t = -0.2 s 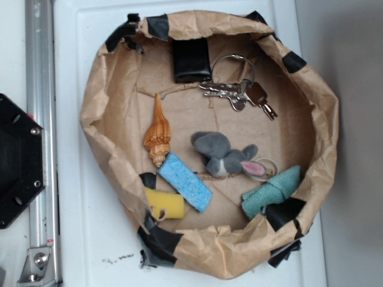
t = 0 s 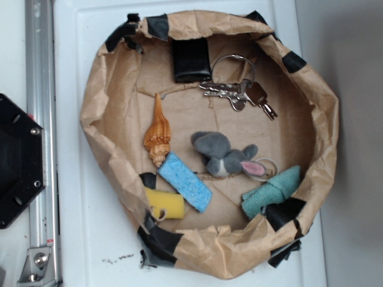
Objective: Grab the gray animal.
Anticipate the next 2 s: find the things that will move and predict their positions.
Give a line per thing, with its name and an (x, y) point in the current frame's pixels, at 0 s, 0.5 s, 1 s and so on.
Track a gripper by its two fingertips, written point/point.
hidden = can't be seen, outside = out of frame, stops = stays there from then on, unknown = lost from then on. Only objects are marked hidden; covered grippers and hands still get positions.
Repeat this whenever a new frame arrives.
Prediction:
gray plush bunny: (224, 155) (224, 155) (224, 155) (230, 158) (233, 160)
black robot gripper: outside (103, 220)/(101, 90) (183, 196)/(183, 84) (203, 192)/(202, 101) (215, 190)/(214, 111)

